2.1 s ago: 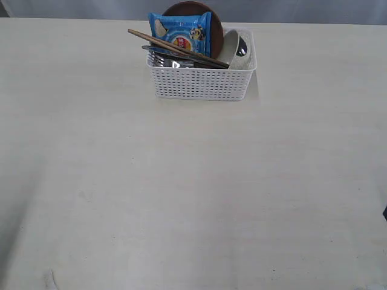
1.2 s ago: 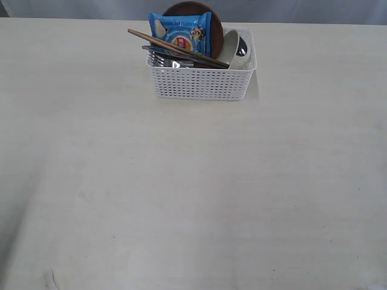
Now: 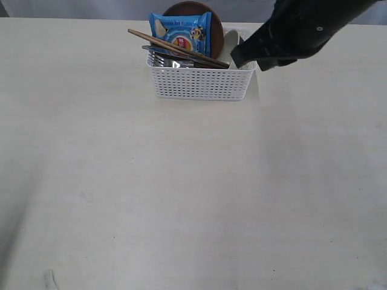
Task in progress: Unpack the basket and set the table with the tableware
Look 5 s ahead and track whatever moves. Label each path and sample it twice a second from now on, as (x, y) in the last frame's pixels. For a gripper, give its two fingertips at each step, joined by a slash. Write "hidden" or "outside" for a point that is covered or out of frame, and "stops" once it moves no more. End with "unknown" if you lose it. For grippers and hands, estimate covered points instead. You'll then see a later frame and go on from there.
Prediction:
silver fork: (187, 62) (187, 62) (187, 62) (187, 62) (187, 62) (187, 61) (187, 55) (190, 28) (136, 58) (111, 118) (102, 149)
robot's right gripper: (261, 63)/(263, 63) (236, 24)/(237, 23) (205, 41)/(206, 39) (187, 56)/(193, 39) (177, 59)/(183, 42) (181, 73)/(186, 57) (181, 65)/(182, 63) (174, 22)/(175, 19) (120, 52)/(122, 50) (88, 109)/(91, 108) (102, 134)/(106, 134)

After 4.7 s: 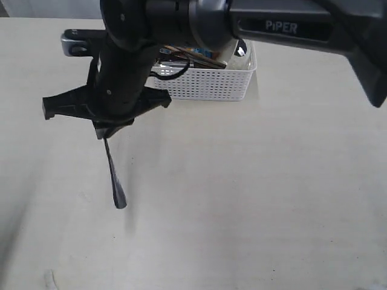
silver fork: (109, 150) (98, 149) (117, 158) (119, 155) (117, 153) stops
robot's right gripper: (99, 134)/(103, 133) (99, 128)/(102, 128) (117, 142)/(120, 143) (119, 144)/(122, 145) (117, 142)/(120, 142) (110, 139)/(124, 141) (100, 123)/(119, 126) (121, 57)/(142, 55) (197, 21)/(214, 14) (154, 49)/(165, 39) (162, 56)/(172, 45)

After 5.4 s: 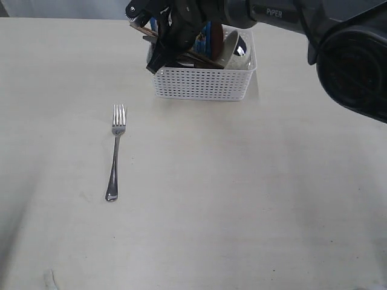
silver table knife: (183, 54) (183, 54) (183, 54) (183, 54) (184, 54) (185, 50) (187, 46) (184, 66) stops
brown wooden chopstick: (177, 47) (177, 47) (177, 47) (176, 47) (177, 45) (179, 32) (182, 19) (188, 12) (228, 8) (295, 33) (318, 88)
brown wooden chopstick: (178, 45) (178, 45) (178, 45) (178, 46) (179, 43) (186, 31) (193, 18) (201, 11) (247, 7) (310, 30) (328, 88)
robot's right gripper: (169, 50)/(169, 50) (171, 32)/(171, 32) (166, 58)/(179, 43) (166, 58)/(177, 44) (171, 46)/(175, 40) (169, 22)/(174, 16) outside outside outside outside (327, 87)/(335, 89)

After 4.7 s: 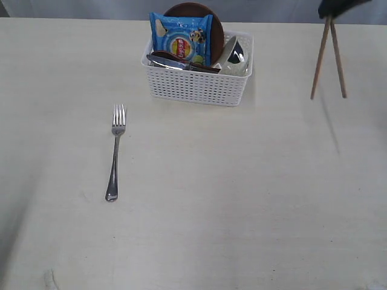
silver table knife: (184, 66) (184, 66) (184, 66) (184, 66) (184, 66) (184, 66) (184, 66) (184, 66) (184, 63) (183, 40) (175, 24)
brown wooden chopstick: (322, 50) (315, 113) (311, 139) (304, 138) stops
brown wooden chopstick: (336, 50) (322, 113) (310, 140) (297, 139) (288, 139) stops
robot's right gripper: (318, 15)/(325, 16) (318, 104)/(325, 105) (299, 126)/(302, 127) (287, 119)/(313, 124) (260, 36)/(286, 41) (166, 57)/(190, 41) (145, 77)/(168, 53) (146, 68)/(160, 53) (152, 52)/(155, 48) outside outside

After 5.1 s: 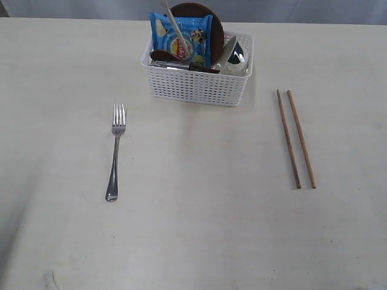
silver table knife: (173, 21) (108, 64) (77, 132) (78, 142) (88, 151) (92, 146) (95, 152) (90, 152) (93, 152) (90, 155) (90, 155)
robot's right gripper: outside outside (57, 74)/(58, 74) (69, 84)/(70, 84) (79, 101)/(80, 102) (84, 96)/(84, 96) (91, 104)/(91, 104) (93, 104)/(93, 105) (89, 102)/(101, 107) (79, 93)/(87, 94) (59, 136)/(59, 136)

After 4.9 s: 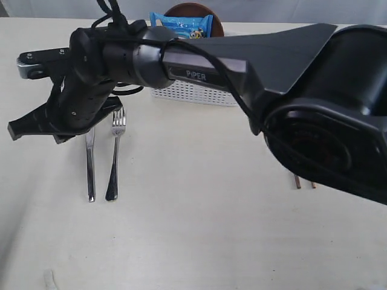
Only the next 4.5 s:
robot's right gripper: (59, 137)/(59, 137) (75, 129)/(75, 129) (74, 128)/(74, 128) (85, 124)/(85, 124) (90, 122)/(90, 122) (97, 120)/(97, 120) (76, 81)/(76, 81) (95, 81)/(95, 81) (144, 44)/(144, 44) (242, 51)/(242, 51)

